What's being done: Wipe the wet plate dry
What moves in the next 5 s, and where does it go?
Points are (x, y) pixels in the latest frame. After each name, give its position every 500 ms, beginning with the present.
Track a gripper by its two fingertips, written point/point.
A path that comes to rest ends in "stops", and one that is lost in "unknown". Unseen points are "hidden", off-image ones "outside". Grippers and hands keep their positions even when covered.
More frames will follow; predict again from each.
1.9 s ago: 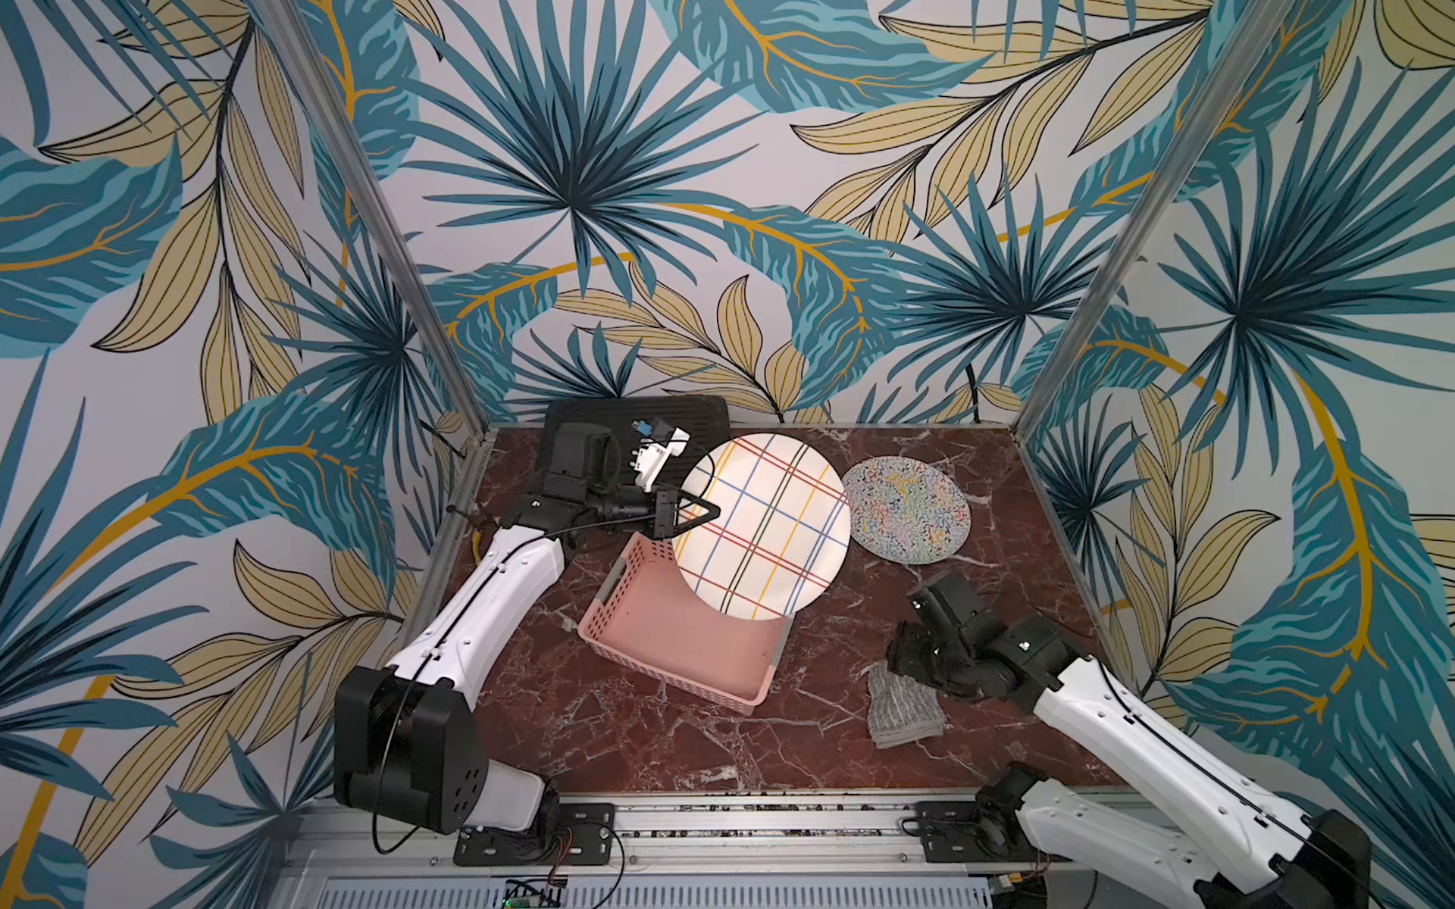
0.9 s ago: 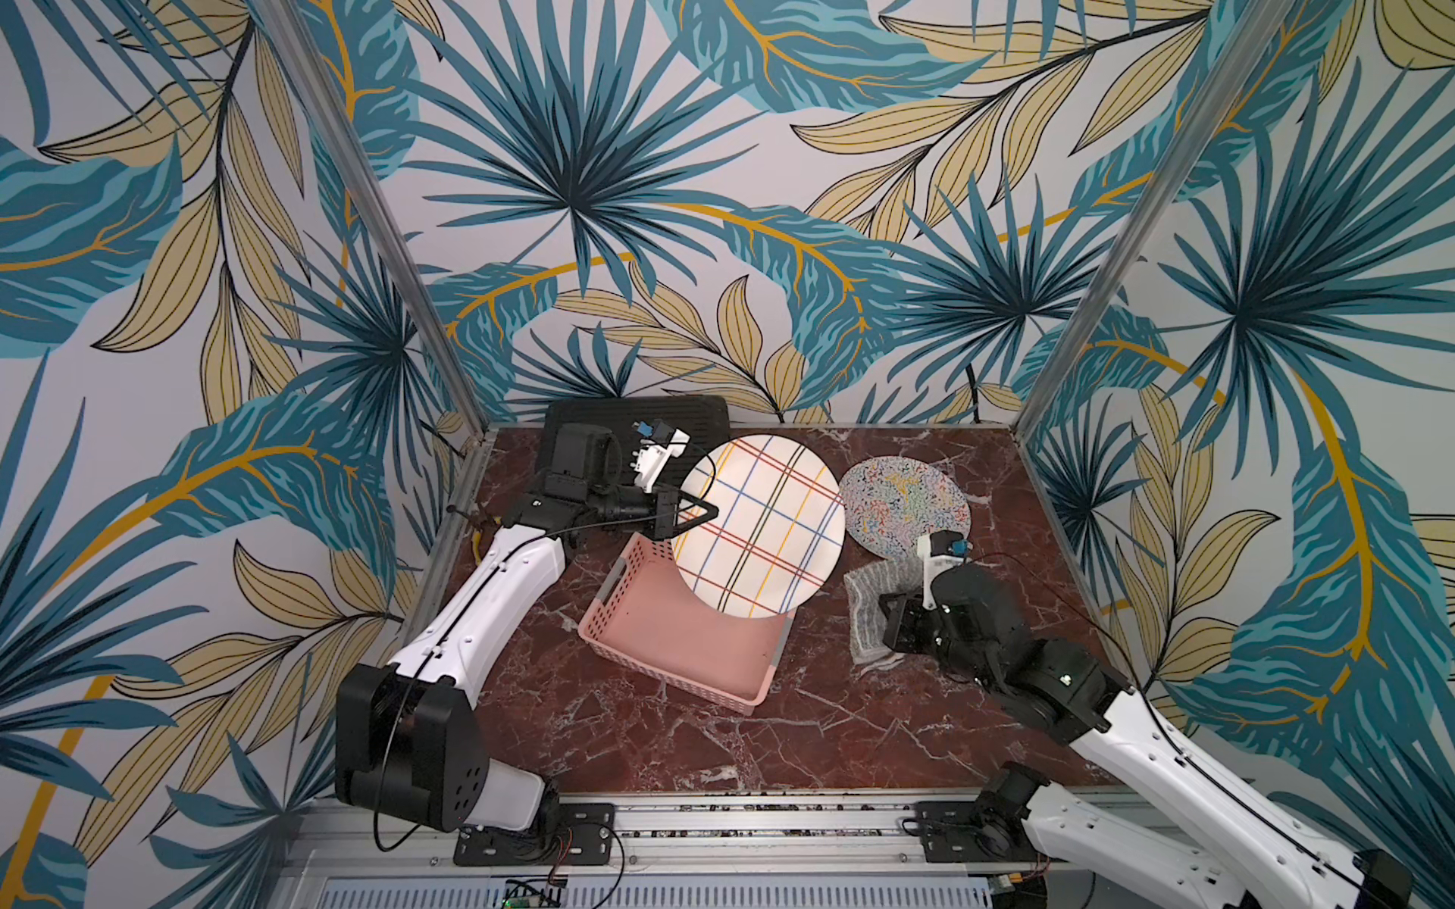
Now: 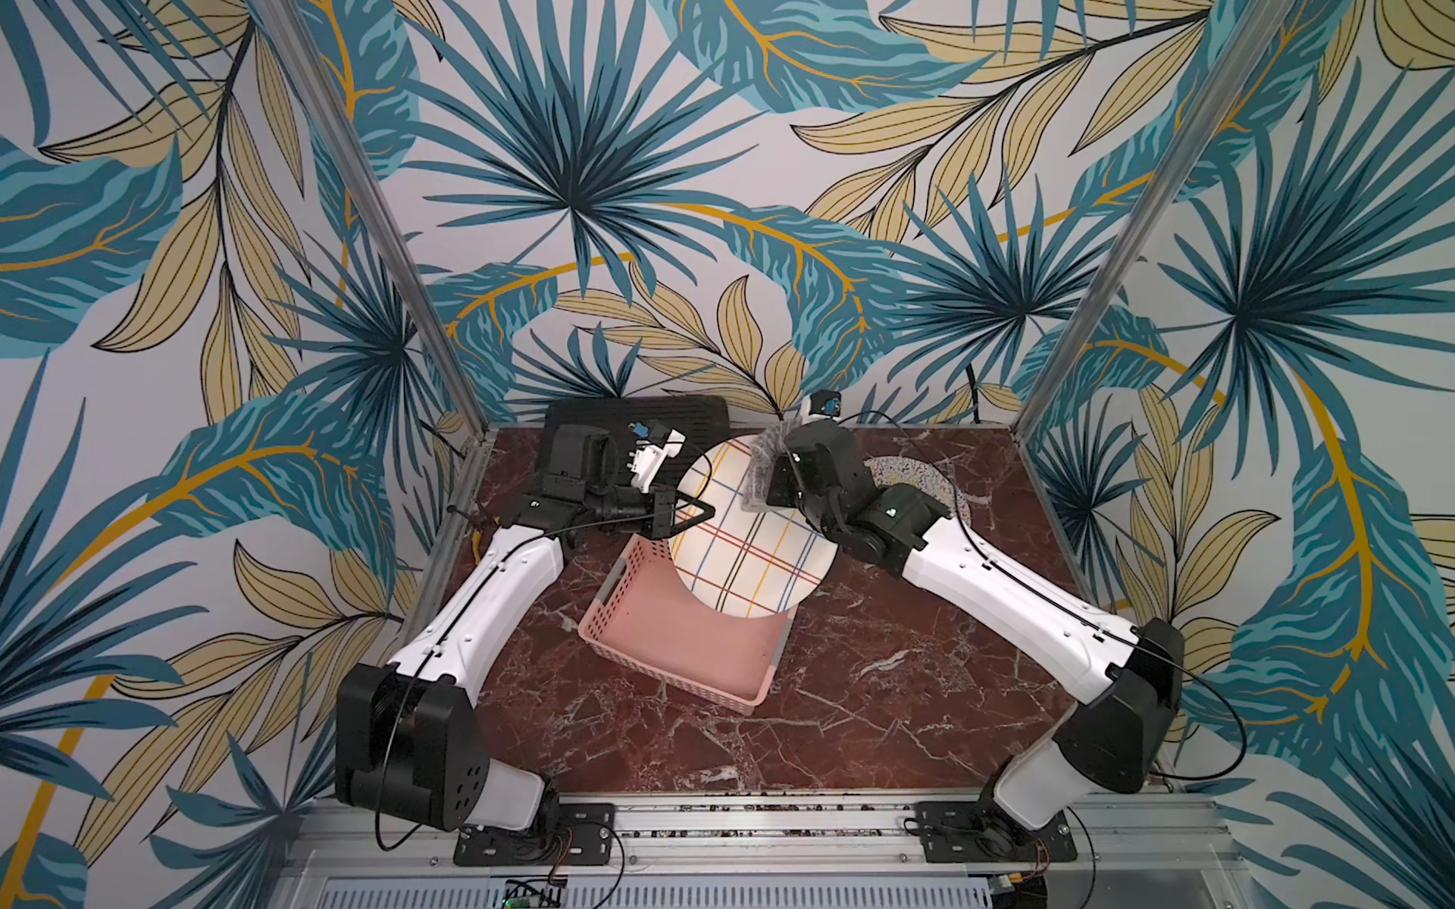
white plaid plate: (755, 525) (755, 525) (753, 525) (753, 525) (751, 522) (747, 518) (746, 518) (750, 520) (772, 548) (789, 575) (782, 575)
gray striped cloth: (771, 464) (795, 478) (788, 489) (788, 509) (749, 544) (710, 579) (781, 569) (845, 499) (799, 446) (732, 436) (741, 473)
robot's left gripper: (711, 511)/(713, 511) (712, 510)/(714, 511) (710, 511)/(712, 511) (710, 511)/(712, 512) (708, 510)/(710, 510) (705, 508)/(707, 509) (705, 504)/(707, 505) (707, 507)/(710, 508) (726, 529)/(727, 530) (749, 547)/(751, 549) (746, 547)/(748, 550)
robot's right gripper: (781, 460)/(783, 460) (794, 470)/(795, 470) (704, 480)/(706, 480) (826, 502)/(827, 503) (726, 538)/(727, 538) (689, 564)/(690, 563) (783, 565)/(785, 565) (844, 490)/(845, 490) (840, 387)/(841, 387) (733, 439)/(734, 439) (729, 489)/(730, 490)

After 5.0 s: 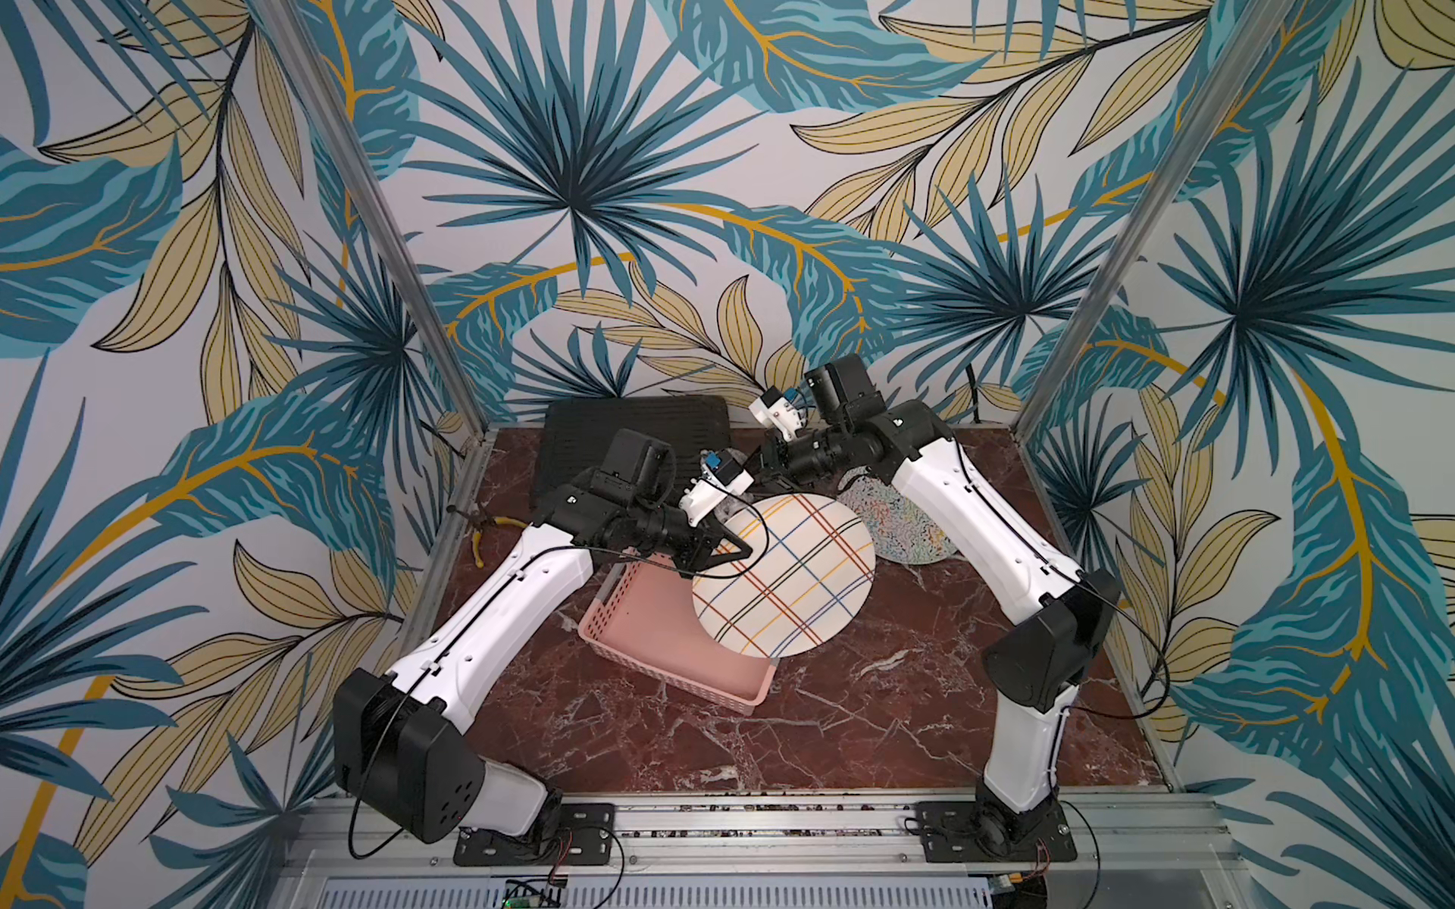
white plaid plate: (782, 575) (780, 579) (772, 577) (765, 565) (762, 528) (767, 515) (763, 504) (758, 497) (757, 488) stops
gray striped cloth: (741, 473) (773, 481) (803, 493) (842, 498) (864, 495) (870, 503) (840, 557) (814, 586) (787, 595) (750, 598) (713, 585)
robot's left gripper: (746, 547)/(748, 550) (745, 552)/(747, 555) (740, 555)/(742, 557) (726, 536)/(728, 538) (715, 502)/(717, 504) (717, 492)/(719, 493) (715, 484)/(717, 484) (712, 480)/(713, 480) stops
robot's right gripper: (729, 489)/(730, 490) (779, 490)/(780, 491) (812, 507)/(812, 508) (831, 512)/(832, 513) (839, 520)/(840, 520) (848, 526)/(848, 527) (835, 550)/(835, 551) (816, 571)/(817, 571) (793, 577)/(794, 577) (749, 589)/(750, 588) (717, 574)/(718, 574)

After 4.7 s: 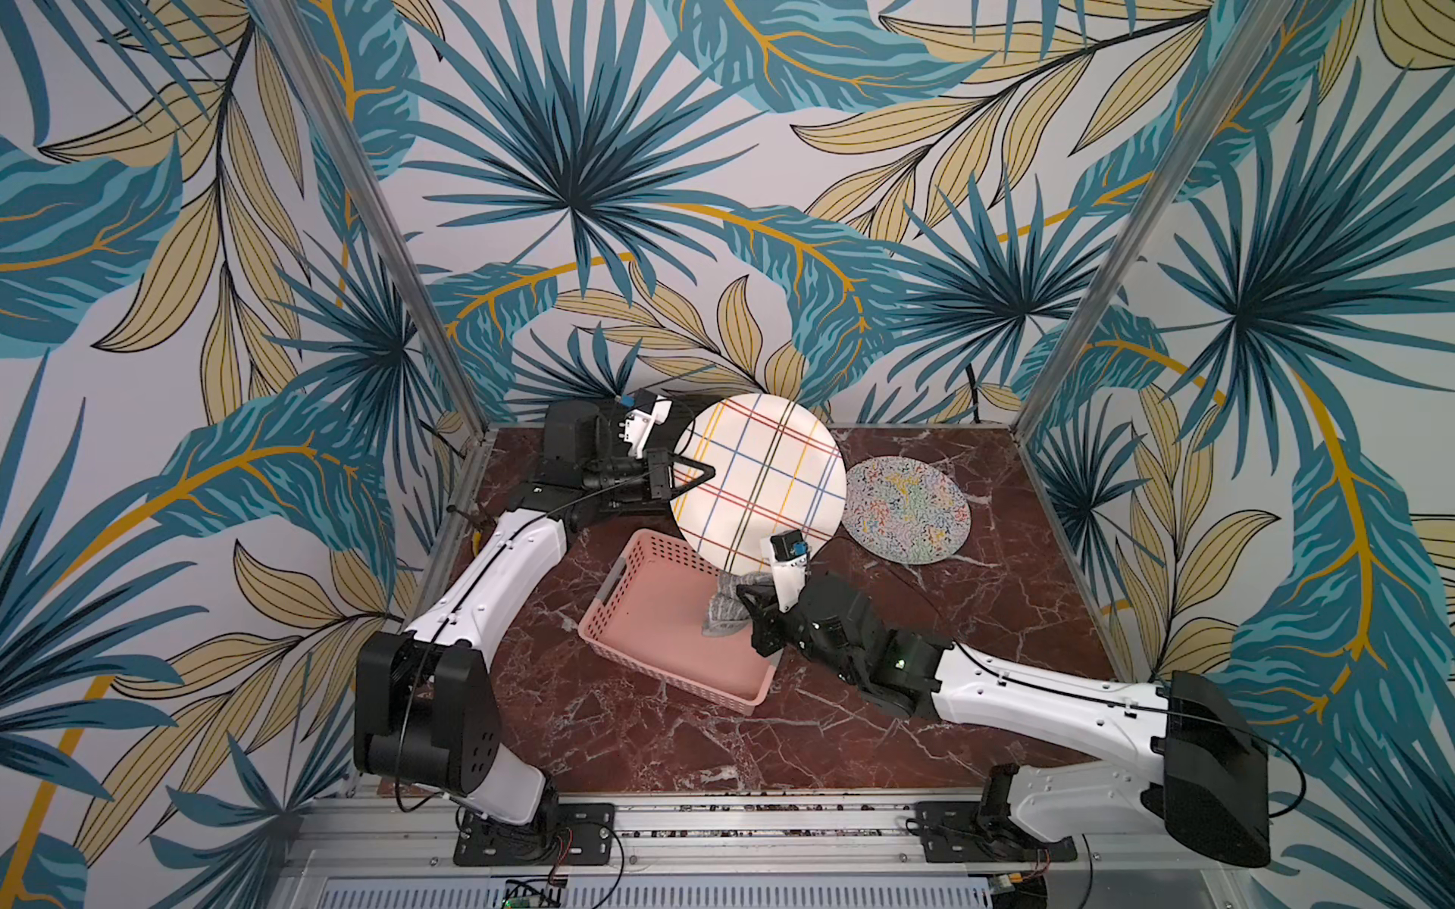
white plaid plate: (757, 484) (760, 479) (764, 478) (761, 488) (757, 495) (755, 495) (755, 500) (766, 513) (777, 524) (843, 482) (892, 496)
gray striped cloth: (737, 600) (701, 578) (668, 547) (714, 524) (787, 552) (878, 667) (889, 677) stops
robot's left gripper: (712, 472)/(714, 472) (711, 466)/(713, 466) (715, 468)/(716, 467) (718, 473)/(720, 473) (707, 480)/(709, 479) (707, 481)/(709, 480) (707, 485)/(709, 485) (720, 494)/(721, 495) (728, 501)/(729, 502) (698, 483)/(721, 489) (658, 466)/(698, 474)
robot's right gripper: (738, 587)/(739, 587) (712, 568)/(713, 567) (675, 534)/(676, 534) (667, 515)/(668, 514) (805, 526)/(806, 526) (875, 652)/(886, 654) (854, 621)/(904, 633) (853, 553)/(878, 562) (851, 527)/(853, 528) (904, 498)/(904, 499) (953, 517)/(953, 518)

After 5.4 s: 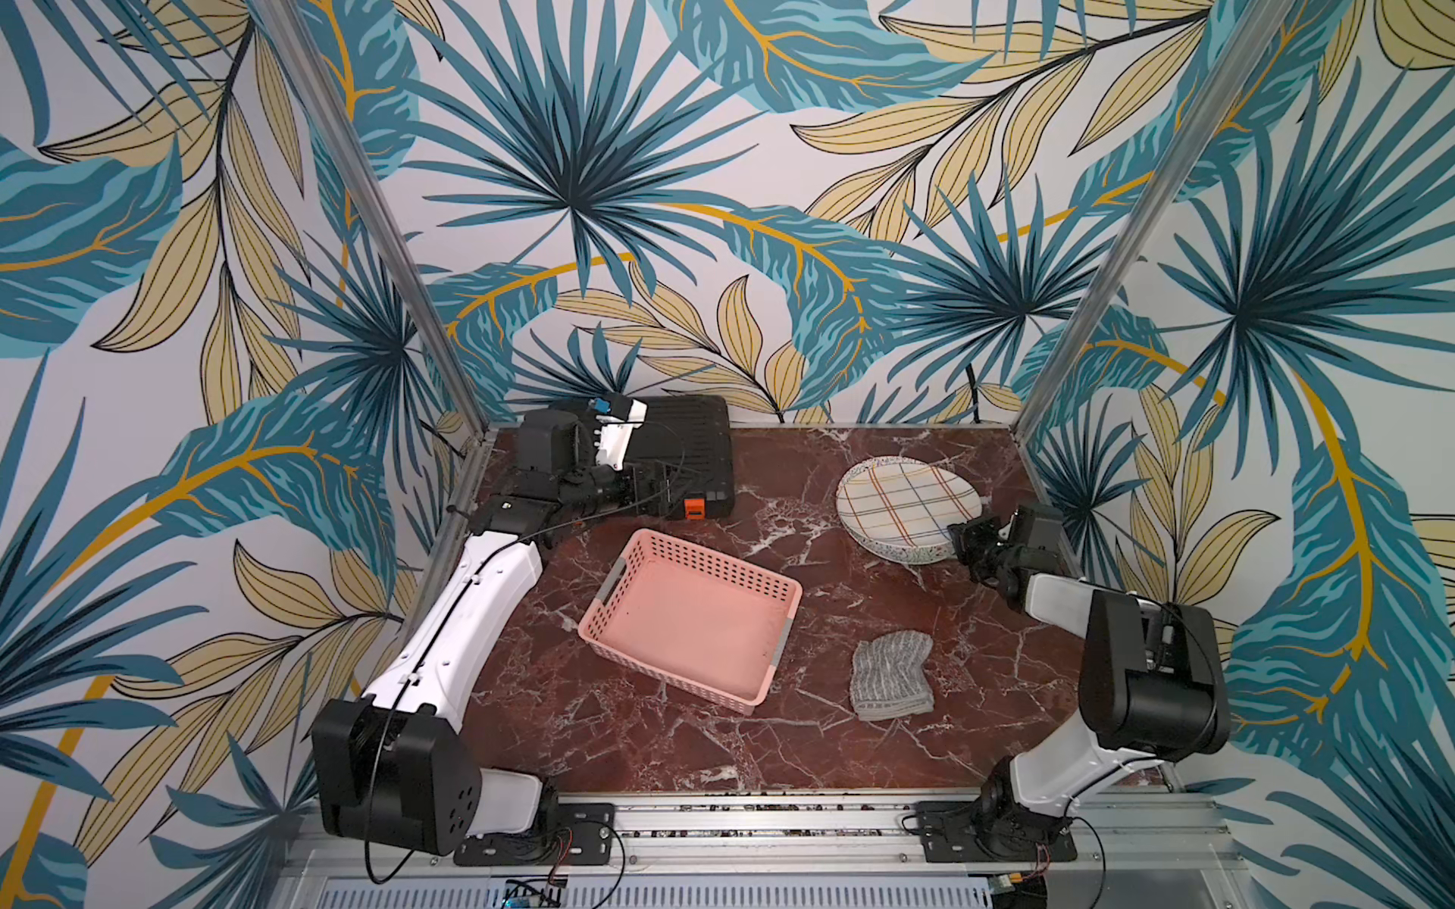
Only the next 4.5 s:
pink plastic basket: (691, 620) (691, 620) (691, 620) (691, 620) (691, 620) (708, 625) (759, 636) stops
robot's left gripper: (656, 469)/(697, 476) (657, 473)/(697, 481) (657, 476)/(697, 483) (636, 460)/(679, 472) (580, 532)/(581, 533) (597, 613)/(598, 614) (644, 631)/(653, 639) (599, 552)/(648, 580) (578, 549)/(631, 564) (565, 543)/(621, 552)
robot's right gripper: (953, 525)/(953, 526) (947, 520)/(947, 521) (945, 530)/(949, 545) (950, 528)/(965, 559) (954, 519)/(975, 548) (942, 519)/(968, 545) (940, 514)/(972, 536) (947, 527)/(998, 544) (948, 534)/(1002, 548) (926, 544)/(980, 552)

